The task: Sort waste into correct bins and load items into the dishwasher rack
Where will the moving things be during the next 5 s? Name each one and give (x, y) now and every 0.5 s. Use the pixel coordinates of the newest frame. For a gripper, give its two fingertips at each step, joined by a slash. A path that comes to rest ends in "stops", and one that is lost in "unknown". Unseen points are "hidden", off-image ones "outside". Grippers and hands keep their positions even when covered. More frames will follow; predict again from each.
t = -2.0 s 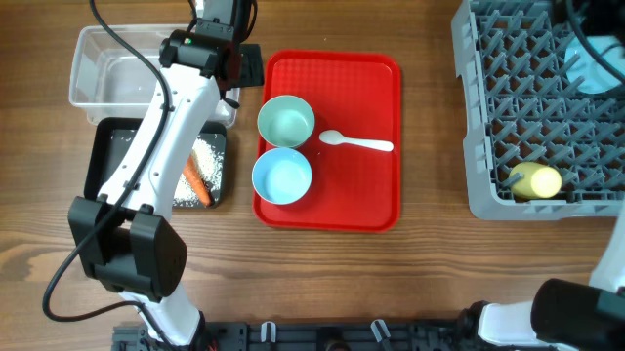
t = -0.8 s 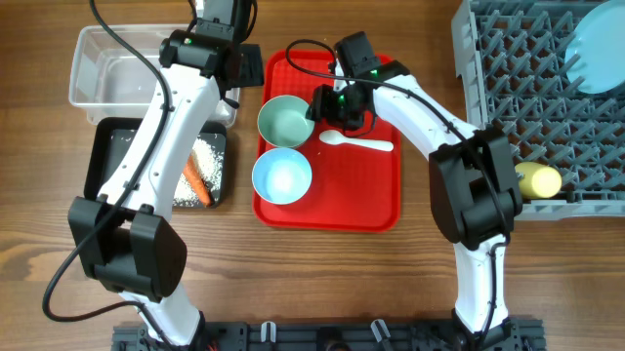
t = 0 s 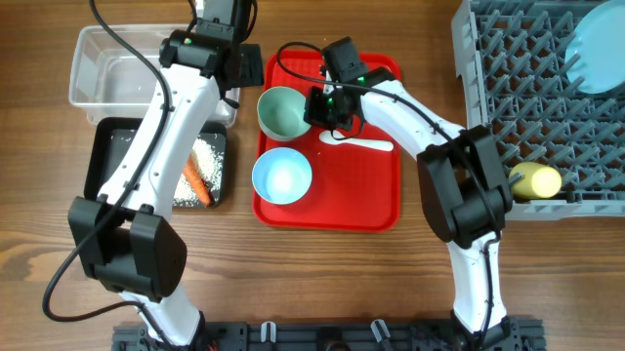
green bowl: (284, 113) (369, 53) (515, 16) (545, 17) (576, 18) (569, 19) (562, 20) (557, 21) (551, 25) (532, 36) (521, 41)
robot's right gripper: (310, 119)/(310, 119) (398, 63)/(398, 63) (567, 28)/(567, 28) outside outside (572, 3)/(572, 3) (575, 1)/(575, 0) (574, 5)/(575, 5) (569, 5)/(570, 5) (523, 14)/outside (507, 0)/outside

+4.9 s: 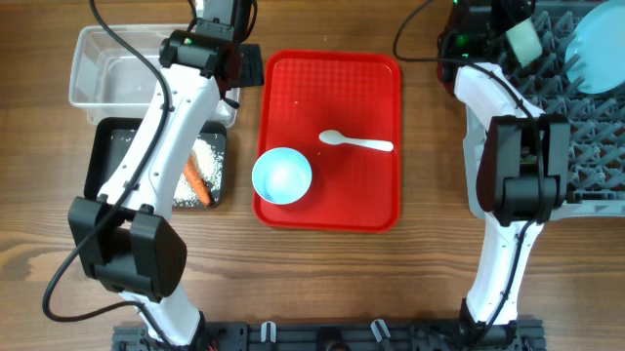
light blue bowl: (282, 175) (282, 175) (282, 175) (282, 175) (282, 175) (282, 175) (282, 175) (279, 172) (275, 171) (274, 173) (296, 140)
robot's left gripper: (193, 70)/(245, 68) (193, 70)/(245, 68) (193, 70)/(245, 68) (193, 70)/(245, 68) (206, 70)/(257, 66) (139, 78)/(181, 56) stops
robot's right gripper: (505, 7)/outside outside (395, 47)/(439, 33) (332, 104)/(364, 109) (298, 144)/(325, 146) (307, 151)/(318, 152) (296, 151)/(311, 150) (302, 160)/(305, 160) (300, 157)/(303, 157) (298, 164)/(298, 163) (315, 147)/(316, 147)

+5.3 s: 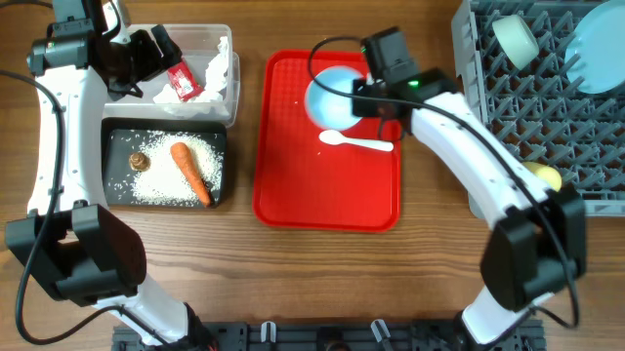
light blue bowl: (335, 98) hidden hidden (603, 41) (602, 42) (596, 51) (581, 65) (575, 75) (580, 81) (585, 83) (573, 83)
robot's right gripper: (374, 93)/(375, 93) (530, 57)/(531, 57) (622, 70)/(623, 70) (606, 75)/(607, 75) (612, 82)/(612, 82) (600, 87)/(601, 87) (605, 76)/(606, 76) (583, 68)/(584, 68) (592, 72)/(593, 72) (600, 63)/(600, 63) (585, 66)/(585, 66)

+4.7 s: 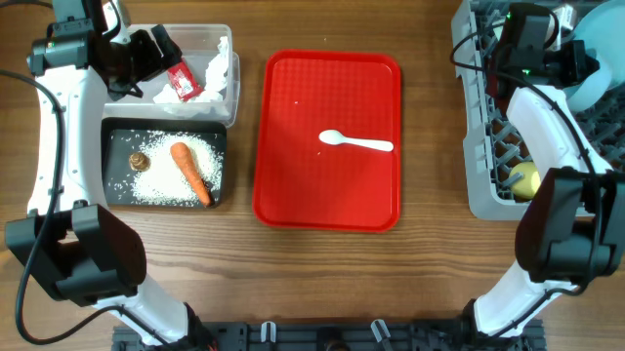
light blue bowl: (586, 83) (564, 84) (539, 92) (527, 92) (523, 92) stops
white plastic spoon: (355, 141) (355, 141) (355, 141) (355, 141) (355, 141) (355, 141) (355, 141) (355, 141) (354, 143) (348, 155) (336, 169)
robot's right gripper: (599, 65)/(599, 65) (566, 65)/(567, 65) (534, 78)/(559, 64) (528, 51)/(573, 41) (488, 35)/(538, 33) (378, 98)/(422, 88) (341, 137)/(366, 113) (334, 153)/(352, 133) (336, 141)/(342, 135) (341, 152)/(344, 150) (343, 158)/(347, 155)

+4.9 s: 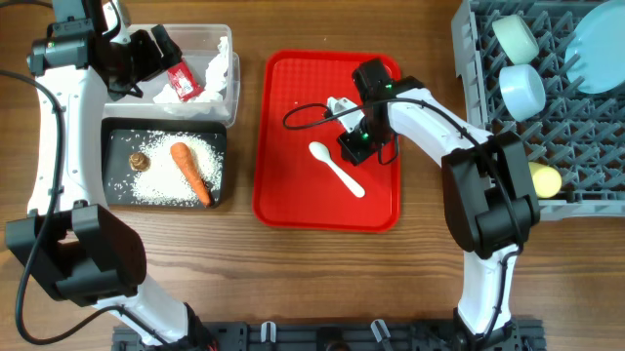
white plastic spoon: (336, 169) (336, 169) (336, 169) (342, 165) (353, 174) (372, 147) (465, 119) (491, 118) (491, 123) hidden hidden
robot's right gripper: (345, 158)/(345, 157) (313, 161)/(334, 135) (315, 158)/(330, 139) (324, 153)/(333, 144) (336, 159)/(345, 151) (358, 123)/(369, 115) (463, 82)/(478, 79) (509, 74)/(526, 72) (502, 73)/(534, 69) (468, 72)/(516, 64) (492, 86)/(559, 70)

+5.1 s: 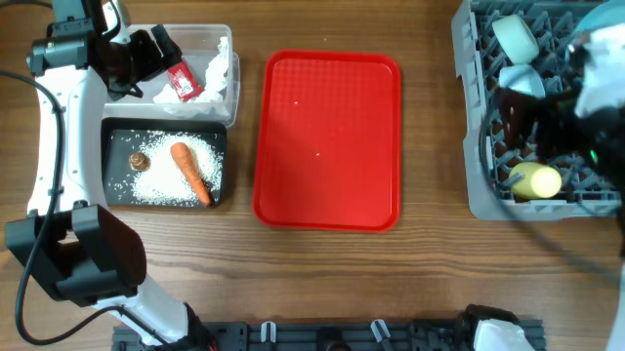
robot's left gripper: (139, 76)/(180, 53) (139, 76)/(180, 53) (139, 76)/(180, 53) (139, 76)/(180, 53) (139, 76)/(180, 53) (139, 76)/(180, 53) (160, 32)/(211, 25) (168, 130)/(220, 131) (150, 172)/(202, 170) (156, 185)/(206, 182) (155, 186)/(206, 184)
robot's right gripper: (498, 92)/(569, 73) (505, 112)/(591, 91) (438, 174)/(491, 164) (434, 183)/(486, 175) (424, 186)/(475, 175) stops

